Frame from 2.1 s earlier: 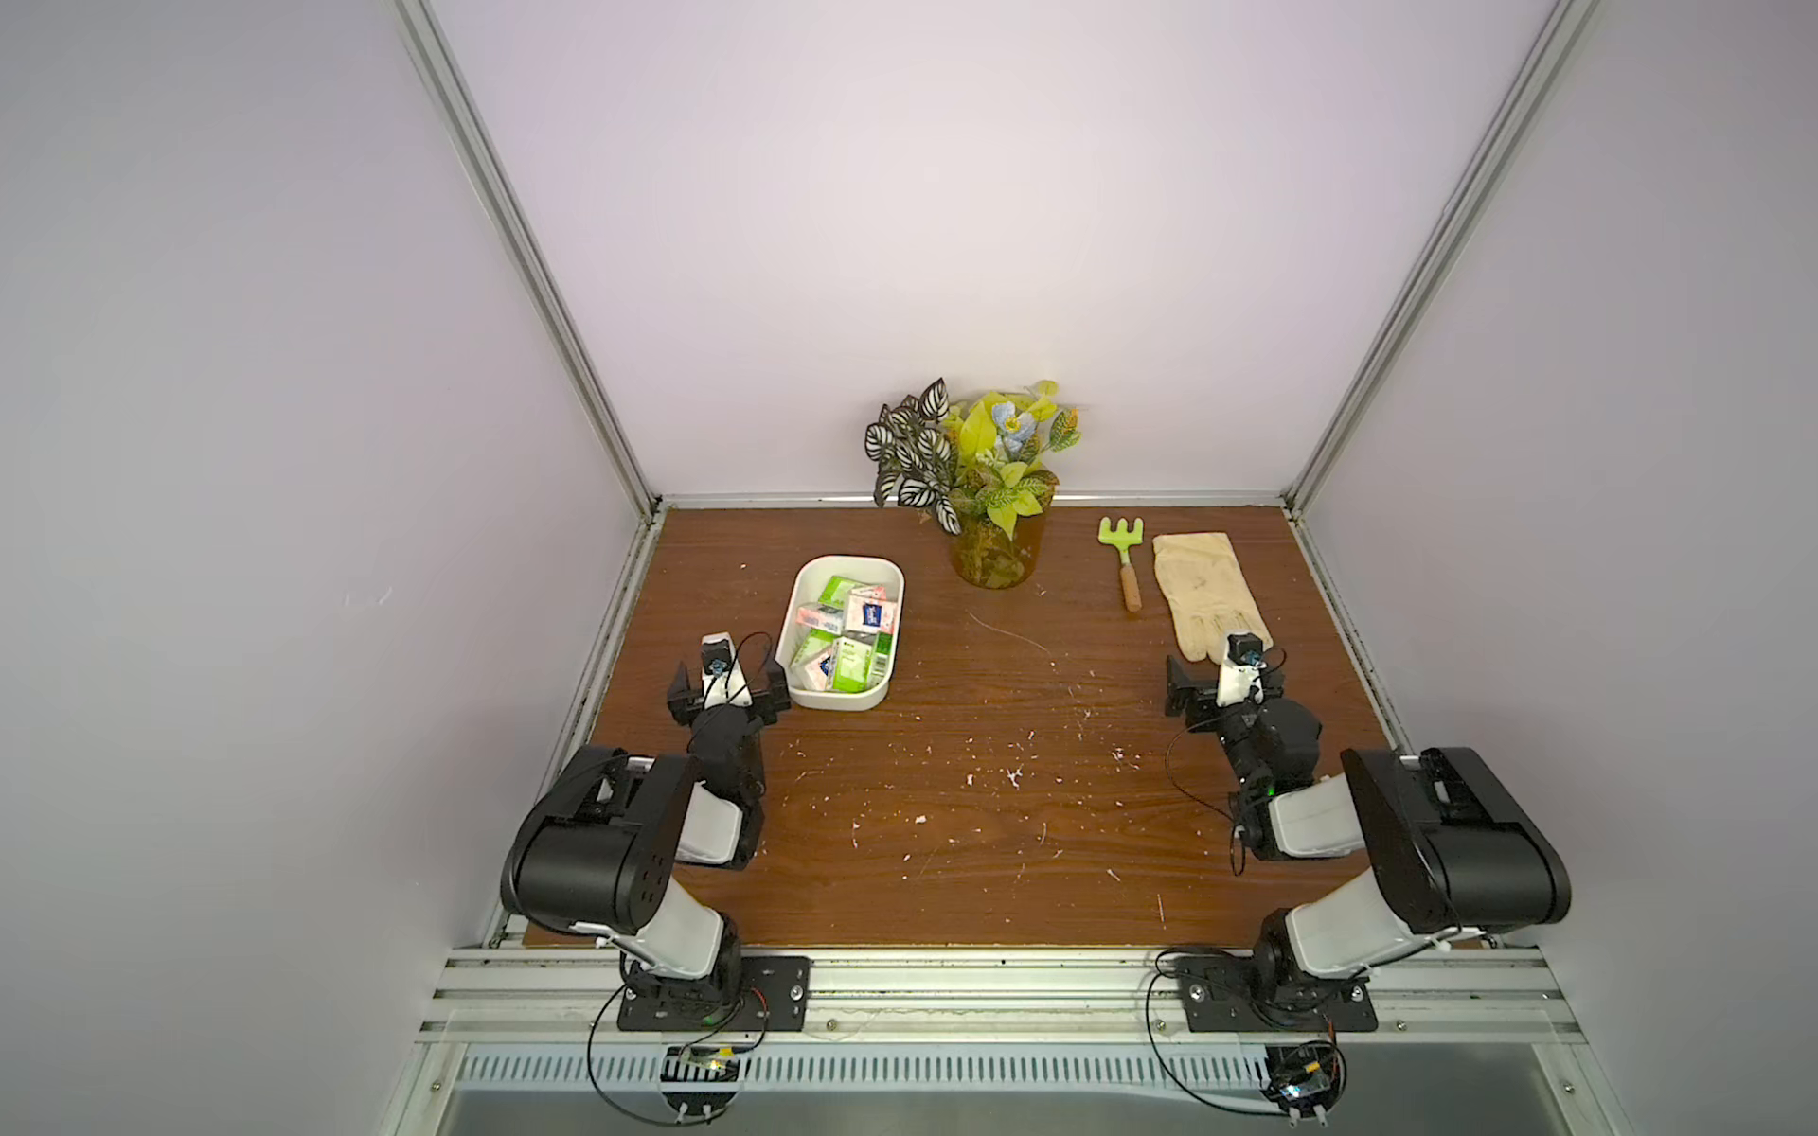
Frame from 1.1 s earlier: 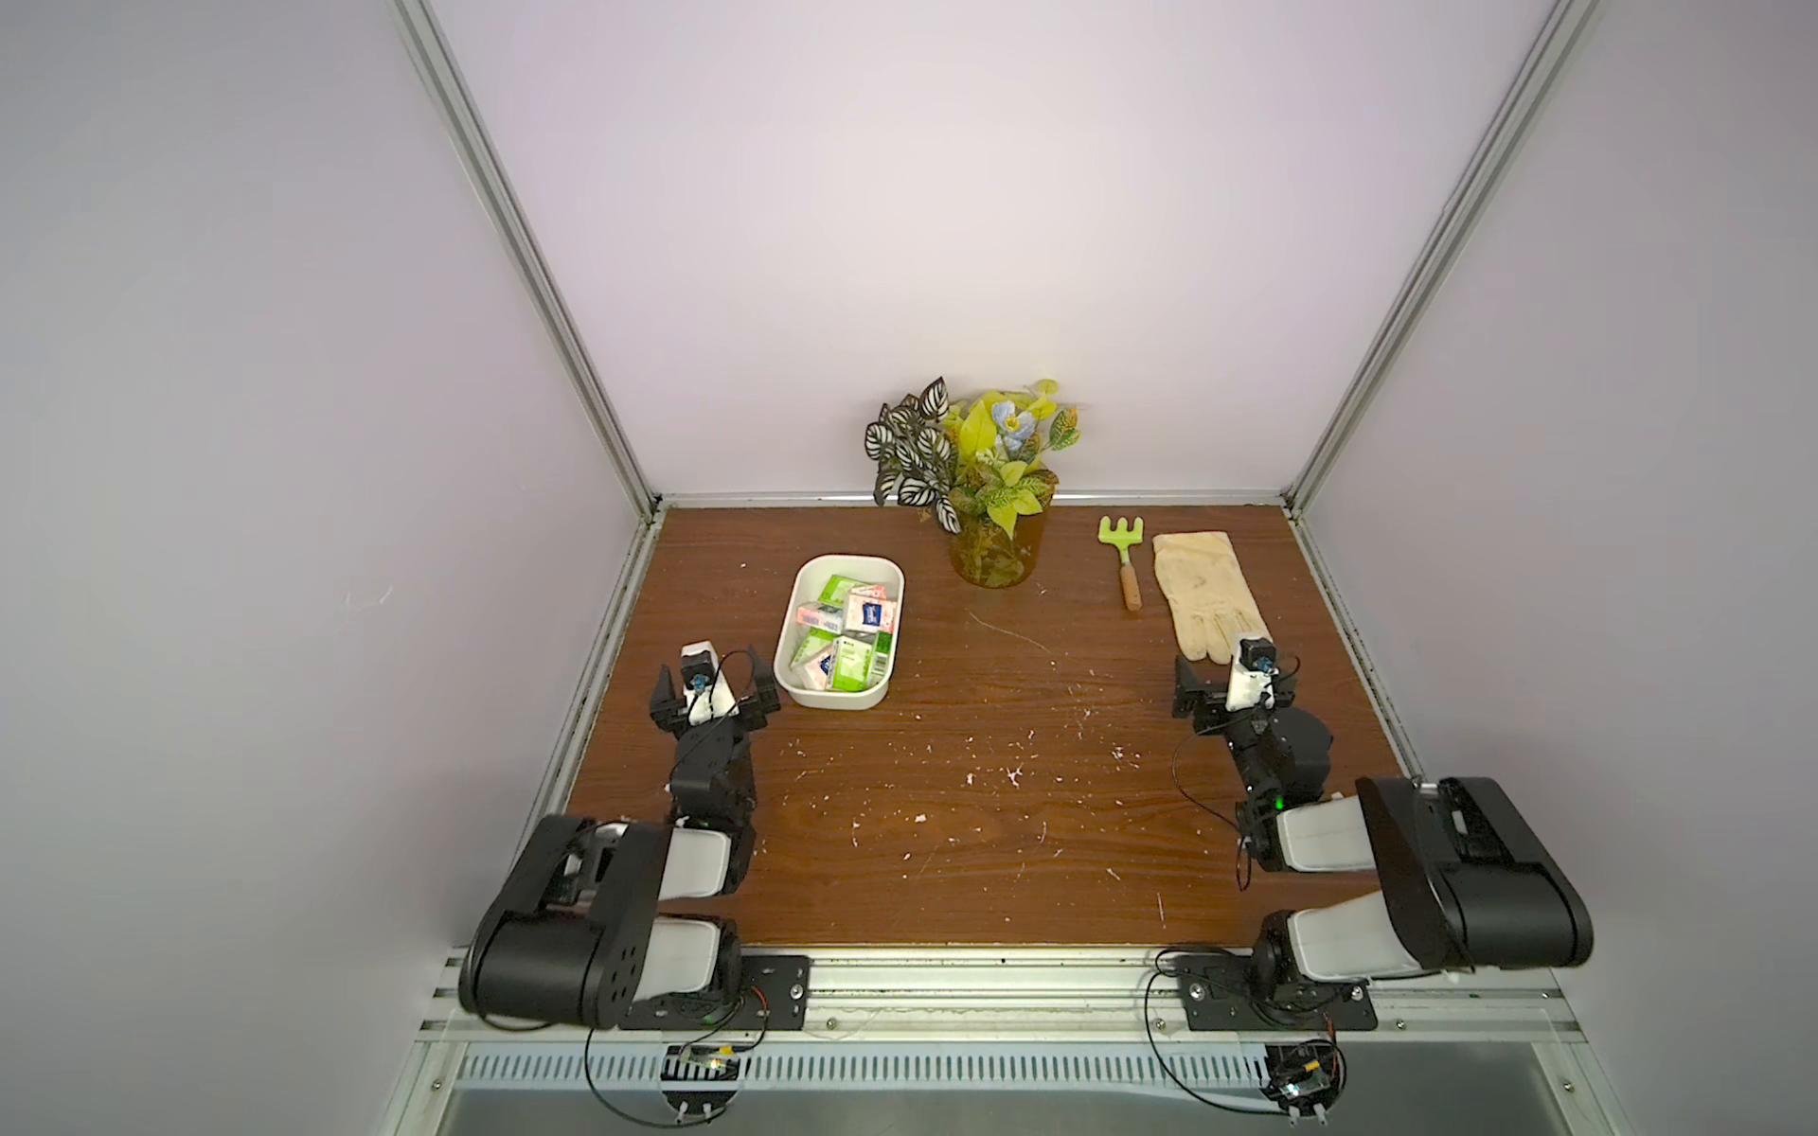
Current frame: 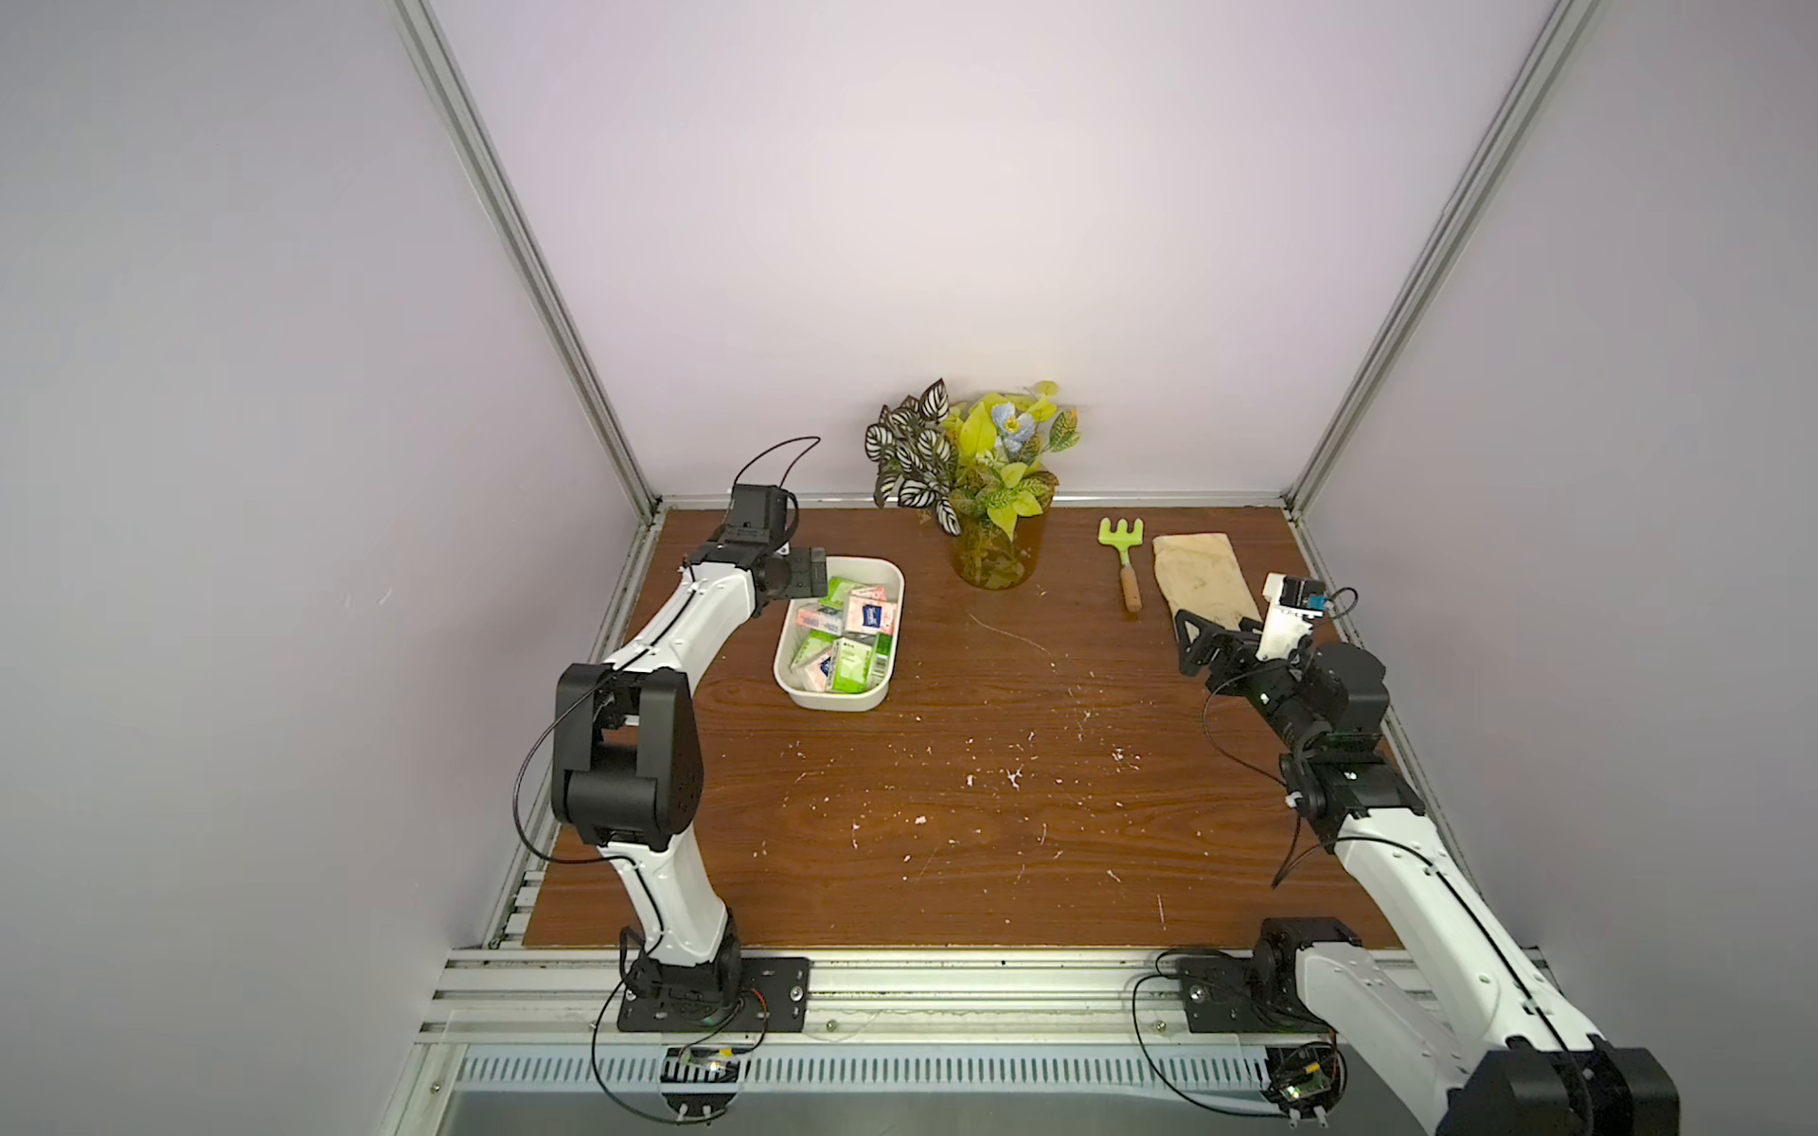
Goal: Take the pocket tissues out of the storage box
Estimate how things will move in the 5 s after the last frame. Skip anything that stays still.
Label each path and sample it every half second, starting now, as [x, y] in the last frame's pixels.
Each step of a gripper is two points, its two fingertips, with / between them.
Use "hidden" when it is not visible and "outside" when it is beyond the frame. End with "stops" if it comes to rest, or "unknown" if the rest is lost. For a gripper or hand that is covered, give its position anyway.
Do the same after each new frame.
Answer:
white storage box: [841, 630] [841, 630] [835, 634] [844, 657] [879, 693] stops
pink tissue pack: [872, 611] [872, 611] [866, 613] [872, 634] [908, 674] stops
green tissue pack: [852, 665] [852, 665] [850, 669] [864, 695] [899, 736] stops
pink tissue pack: [821, 619] [821, 619] [818, 623] [824, 645] [859, 682] stops
pink tissue pack: [878, 608] [878, 608] [871, 611] [876, 630] [913, 665] [920, 667] hidden hidden hidden hidden hidden
green tissue pack: [841, 596] [841, 596] [833, 599] [835, 616] [871, 651] [880, 652] stops
green tissue pack: [812, 653] [812, 653] [806, 658] [813, 686] [851, 725] stops
pink tissue pack: [824, 667] [824, 667] [820, 671] [838, 695] [874, 736] stops
green tissue pack: [881, 656] [881, 656] [876, 659] [890, 680] [928, 719] [935, 723] stops
robot's left gripper: [756, 579]/[817, 573] [780, 617]/[803, 616] [791, 624]/[791, 624] [794, 647]/[794, 647] [833, 689]/[833, 689] [836, 685]/[854, 682] [808, 655]/[849, 649] [760, 654]/[828, 636] [744, 666]/[810, 644] stops
robot's right gripper: [1180, 613]/[1240, 620] [1179, 617]/[1238, 627] [1180, 618]/[1239, 627] [1179, 619]/[1238, 629] [1163, 627]/[1221, 634] [1107, 626]/[1166, 615] [1023, 621]/[1072, 587] [940, 688]/[960, 632] [913, 694]/[918, 641] [913, 704]/[916, 654] [905, 700]/[907, 657]

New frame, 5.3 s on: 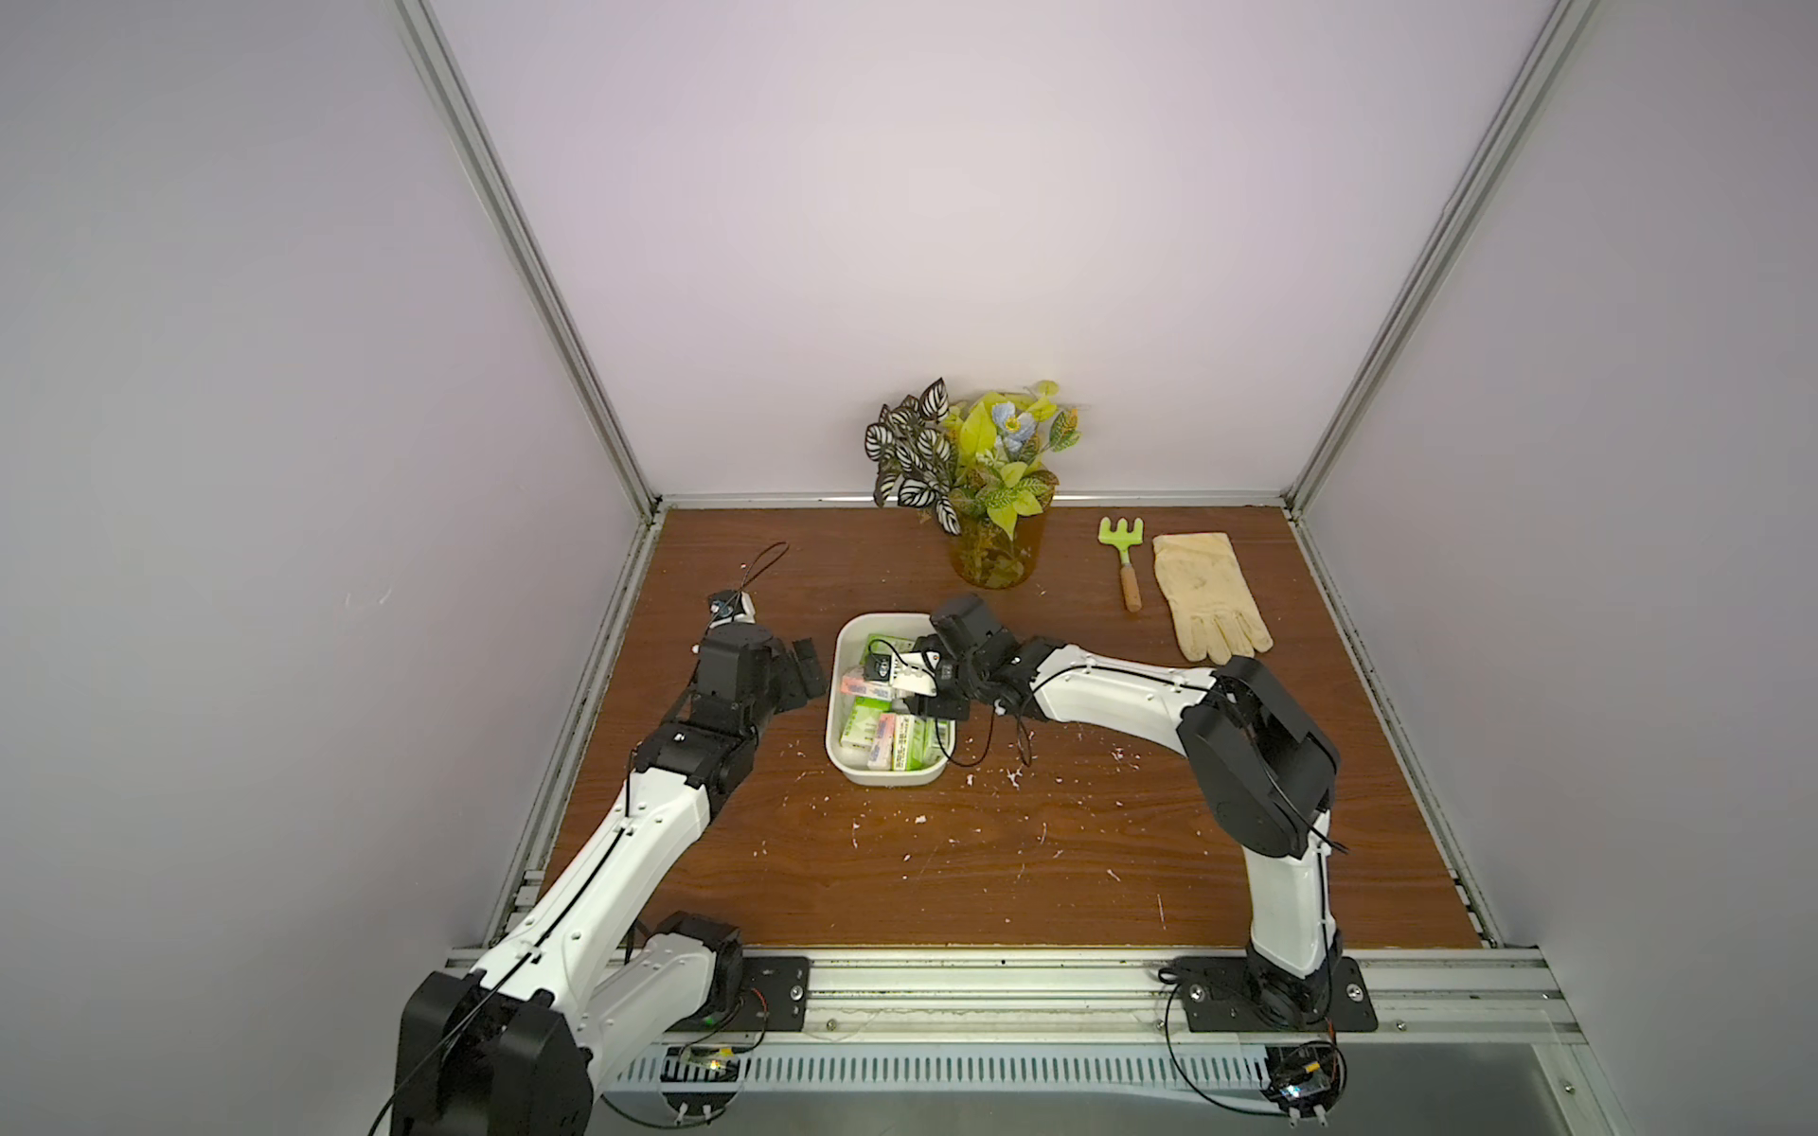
pink tissue pack: [920, 679] [926, 639] [1006, 634] [1030, 670] [1023, 673] [1023, 673] [1023, 673] [1023, 673] [1023, 673] hidden hidden
robot's left gripper: [744, 668]/[811, 646] [746, 668]/[813, 645] [750, 660]/[815, 637] [756, 664]/[821, 644] [763, 668]/[828, 651] [766, 668]/[831, 651] [796, 680]/[852, 667] [818, 701]/[858, 692] [832, 726]/[856, 720] stops
robot's right gripper: [908, 696]/[913, 659] [911, 631]/[933, 601] [995, 618]/[1026, 614] [1010, 662]/[1041, 663] [1001, 662]/[1038, 665] [997, 655]/[1048, 657] [943, 619]/[997, 620] [879, 679]/[929, 676] [884, 721]/[924, 717] [894, 735]/[925, 730] [899, 737]/[930, 732]

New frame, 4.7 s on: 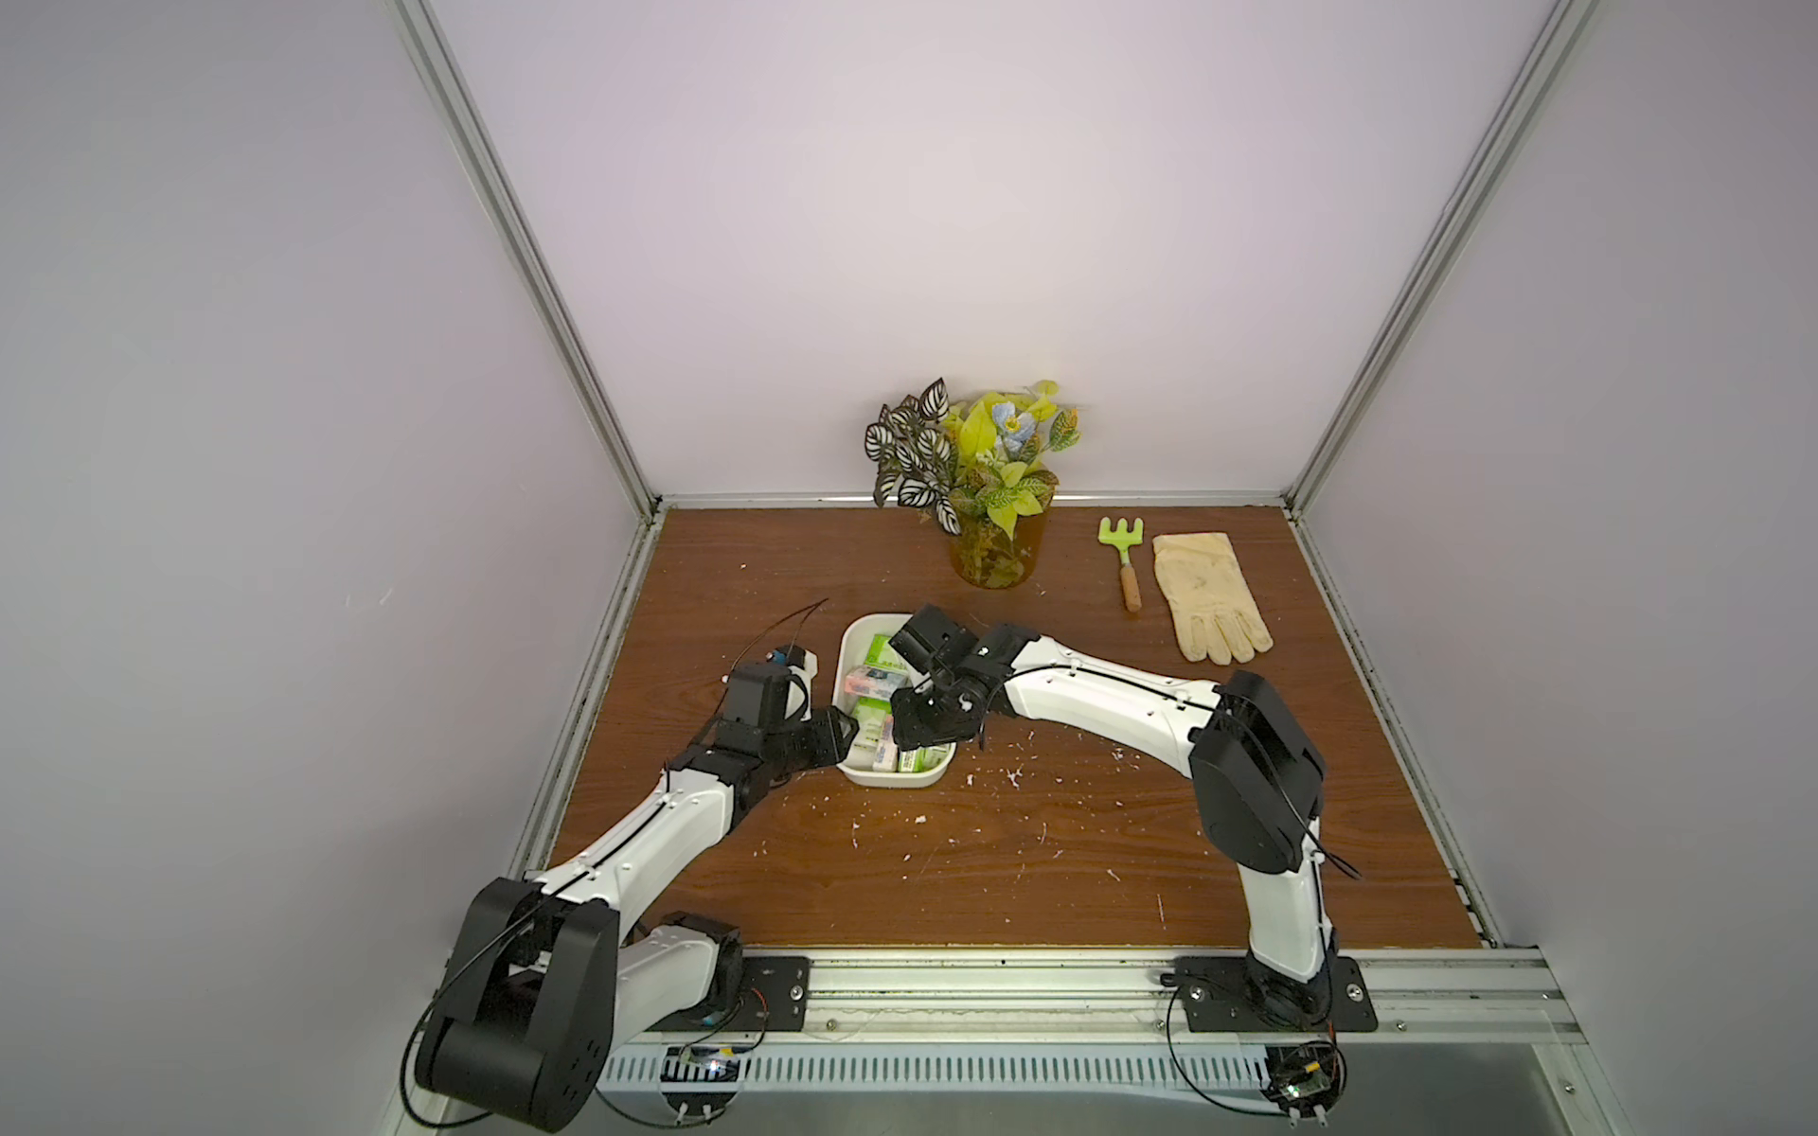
green tissue pack: [915, 744] [920, 747] [929, 751] [929, 752] [927, 727] [982, 673] [1068, 649] [1077, 664] stops
robot's left gripper: [841, 730]/[859, 726] [844, 732]/[860, 728] [847, 735]/[862, 731] [847, 734]/[862, 731] [831, 723]/[863, 716] [794, 669]/[848, 658] [760, 652]/[823, 635] stops
robot's right gripper: [896, 735]/[926, 731] [907, 738]/[932, 734] [913, 750]/[941, 744] [921, 750]/[938, 746] [909, 727]/[923, 725] [985, 655]/[996, 656] [1085, 639]/[1094, 640] [1084, 656]/[1091, 657] [1077, 665]/[1085, 667] [1081, 661]/[1094, 666] [1089, 659]/[1113, 666]

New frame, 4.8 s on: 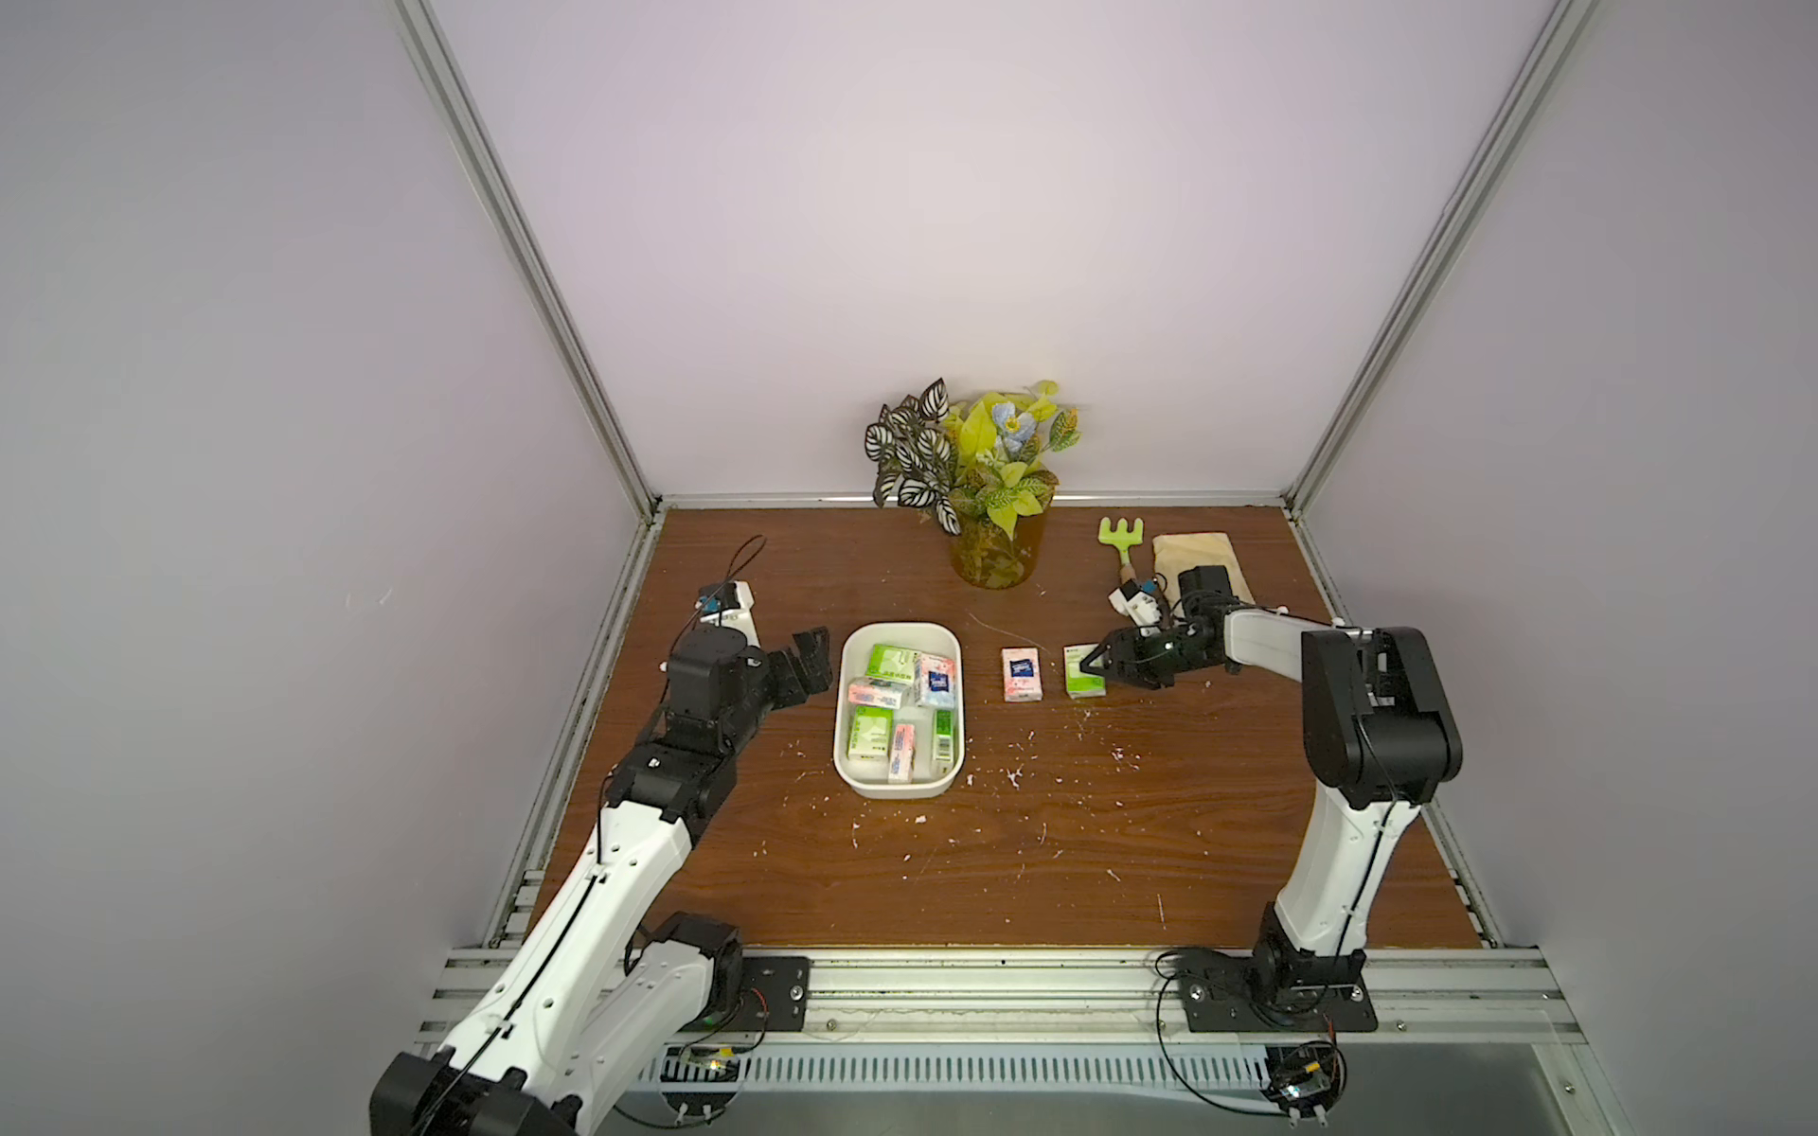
pink tissue pack: [875, 693] [875, 693] [875, 693] hidden hidden hidden hidden [900, 636] [1023, 636] [1135, 640] [1158, 658]
robot's left gripper: [763, 650]/[826, 631] [784, 660]/[839, 644] [820, 704]/[845, 695] [832, 732]/[850, 724] [838, 740]/[849, 734] [839, 745]/[849, 740] [839, 742]/[849, 738] [810, 685]/[838, 676] [768, 649]/[830, 633] stops
robot's right gripper: [1083, 665]/[1100, 672] [1103, 634]/[1138, 639] [971, 621]/[1009, 600] [867, 691]/[895, 651] [864, 704]/[885, 667] [871, 705]/[886, 677] [875, 691]/[881, 680] [888, 647]/[896, 638] [1023, 642]/[1033, 639] [1149, 630]/[1158, 631] [1162, 664]/[1169, 667]

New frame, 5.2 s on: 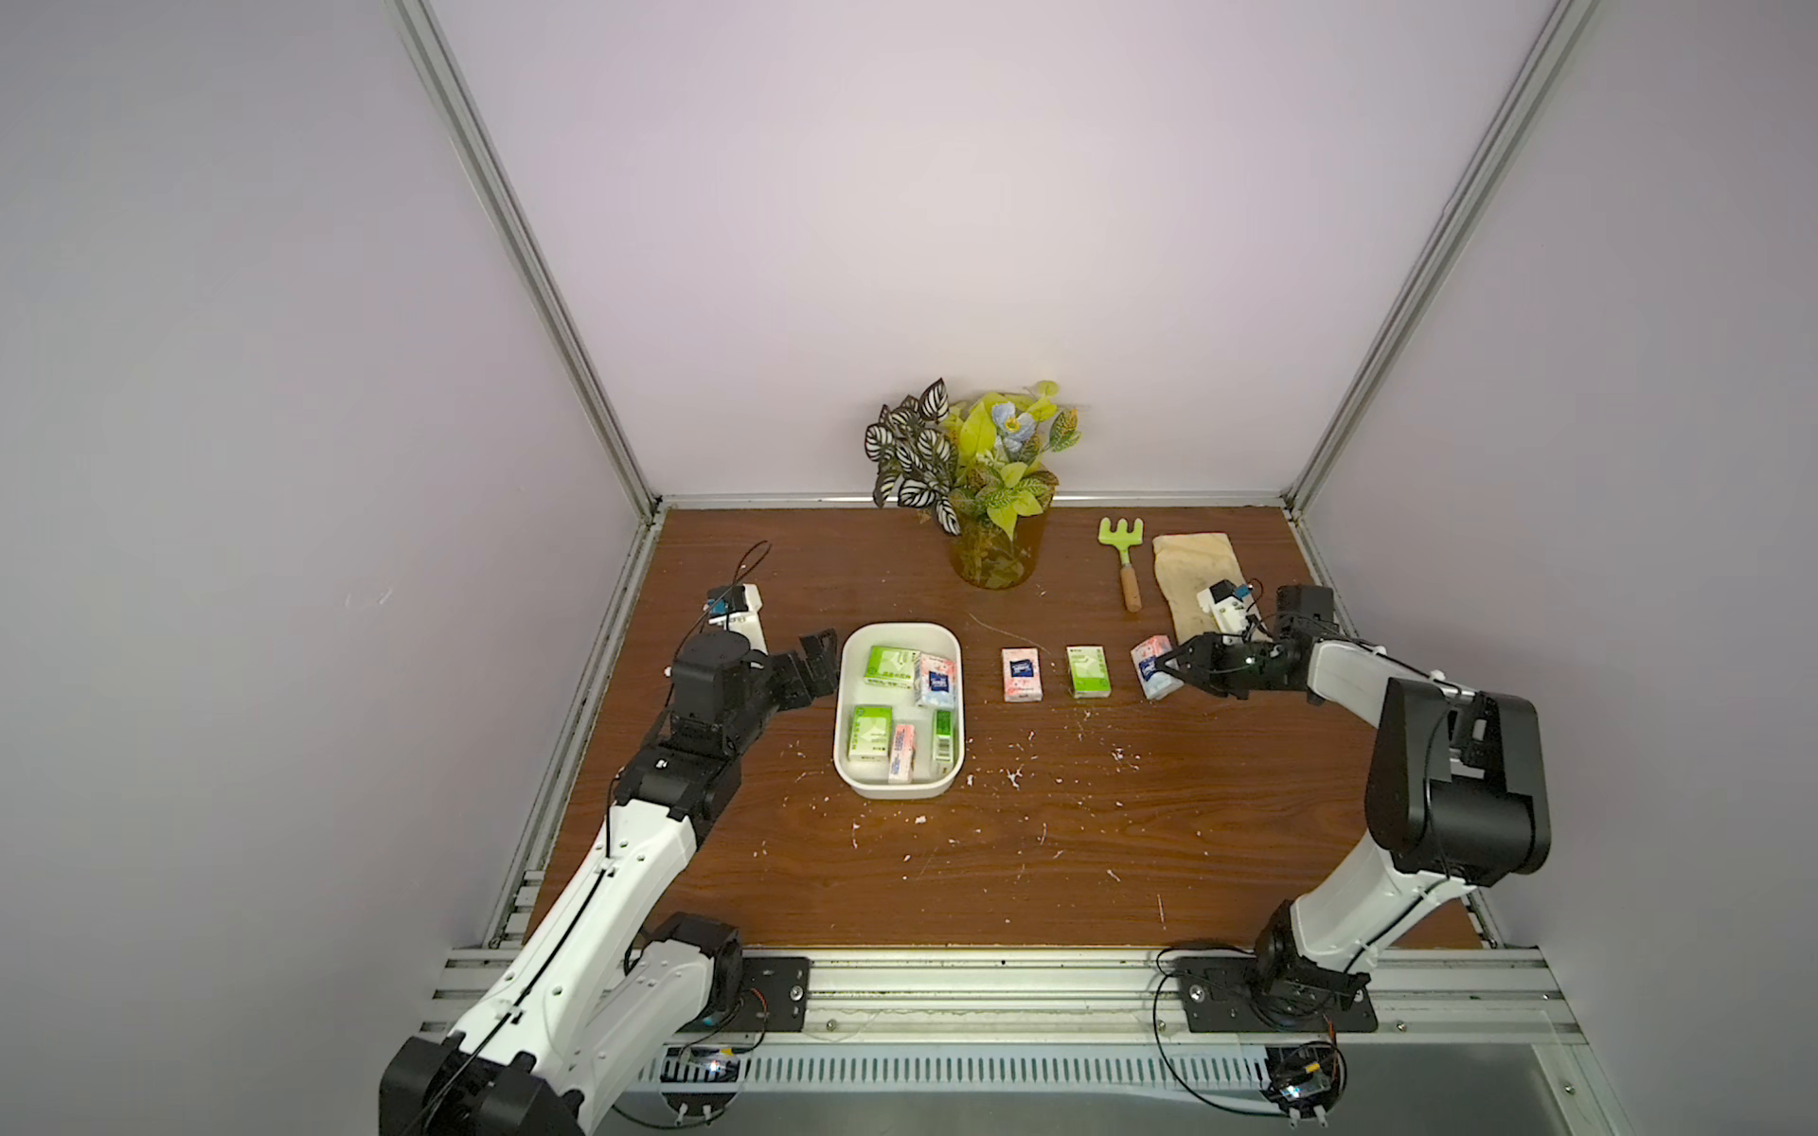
robot's left gripper: [771, 649]/[834, 633] [771, 650]/[834, 634] [771, 651]/[833, 635] [764, 658]/[827, 641] [780, 667]/[837, 652] [815, 712]/[854, 700] [832, 739]/[862, 730] stops
robot's right gripper: [1158, 661]/[1164, 664] [1154, 662]/[1159, 666] [1152, 661]/[1165, 670] [1167, 653]/[1197, 668] [1136, 599]/[1178, 600] [993, 632]/[1035, 630] [876, 660]/[925, 645] [897, 687]/[943, 669] [906, 691]/[950, 672] [918, 678]/[942, 667] [909, 675]/[943, 659]

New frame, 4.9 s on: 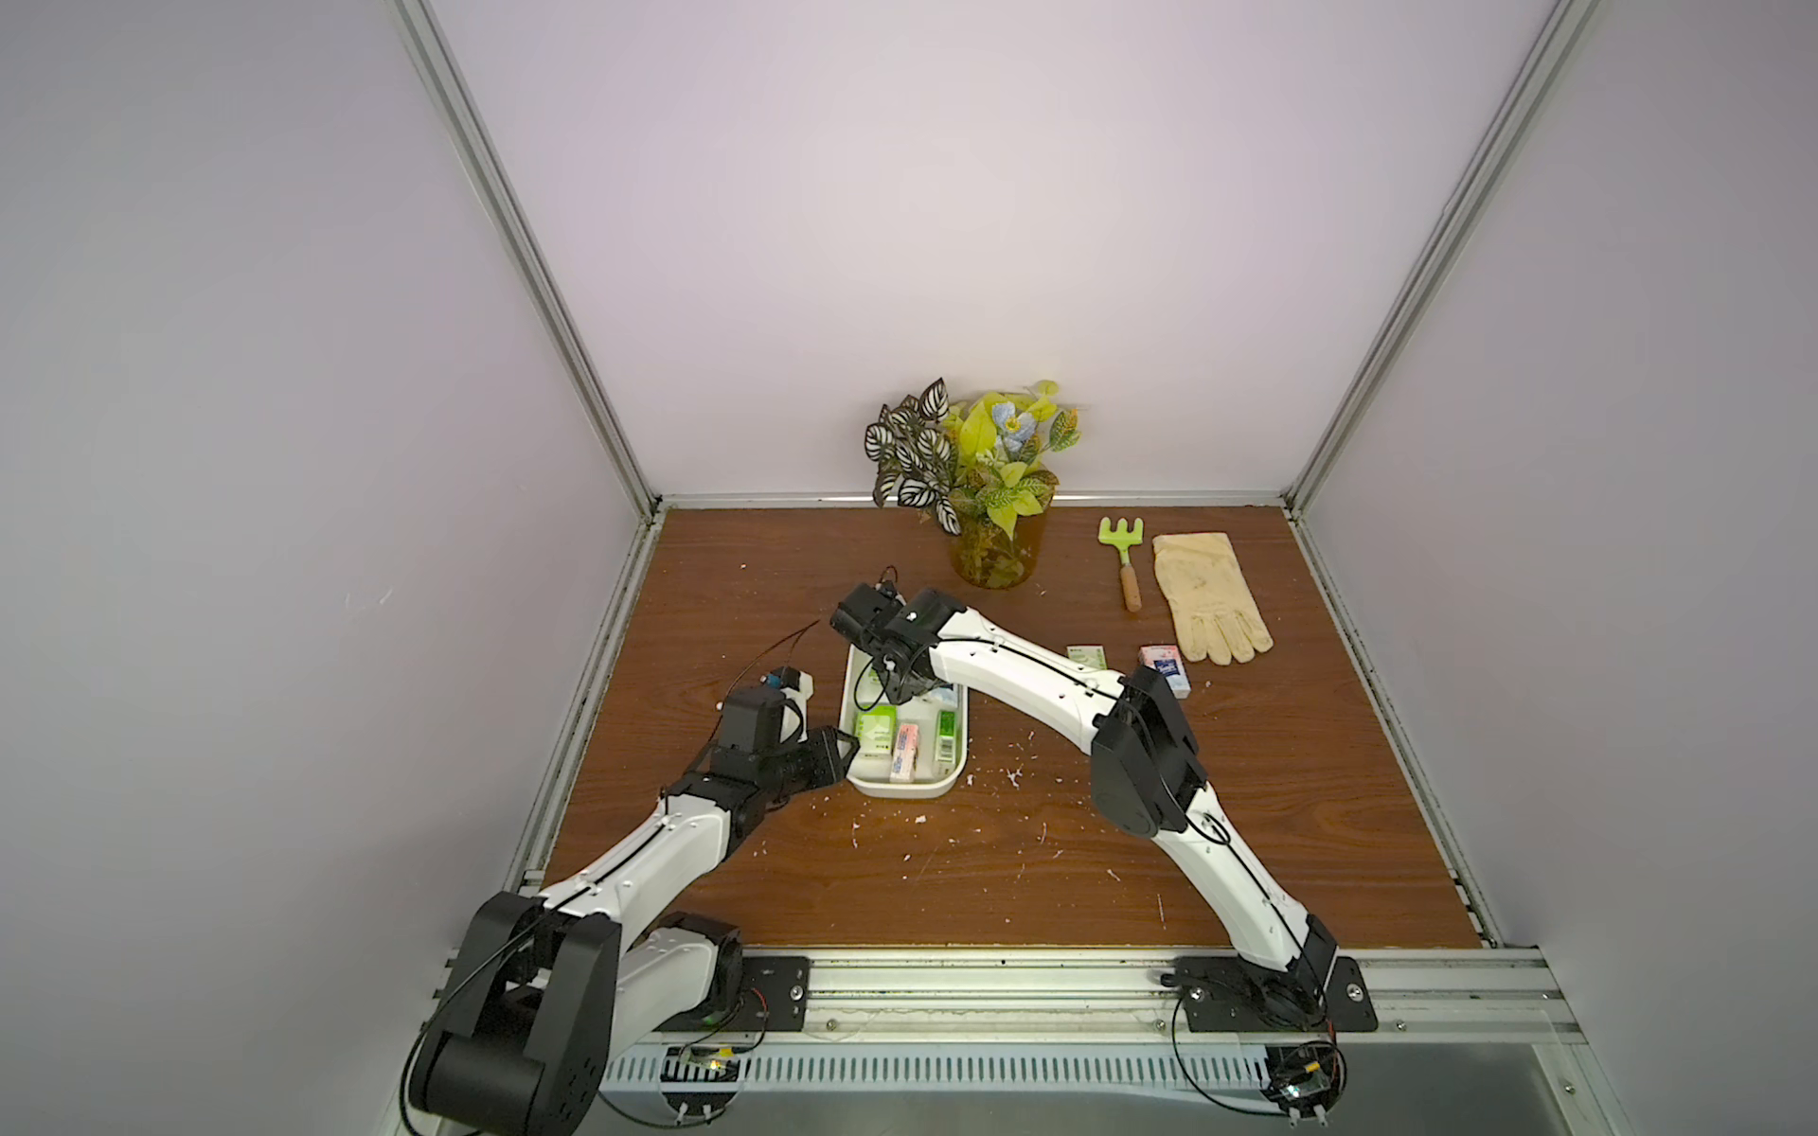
pink tissue pack: hidden hidden hidden hidden [983, 670] [1032, 728] [1028, 758] stops
robot's left gripper: [841, 750]/[859, 744] [842, 750]/[860, 745] [842, 750]/[859, 745] [834, 730]/[863, 722] [816, 686]/[850, 678] [815, 686]/[852, 676] [813, 685]/[850, 674] [813, 685]/[850, 674] [813, 685]/[850, 674] [814, 692]/[851, 680] [828, 708]/[858, 698]
robot's right gripper: [910, 674]/[942, 659] [915, 696]/[949, 678] [927, 687]/[943, 679] [917, 663]/[934, 656] [983, 677]/[998, 676] [1034, 754]/[1044, 758] [1020, 763]/[1029, 770] [1018, 759]/[1031, 769] [1027, 752]/[1055, 768] [1002, 691]/[1038, 696] [913, 675]/[955, 656]

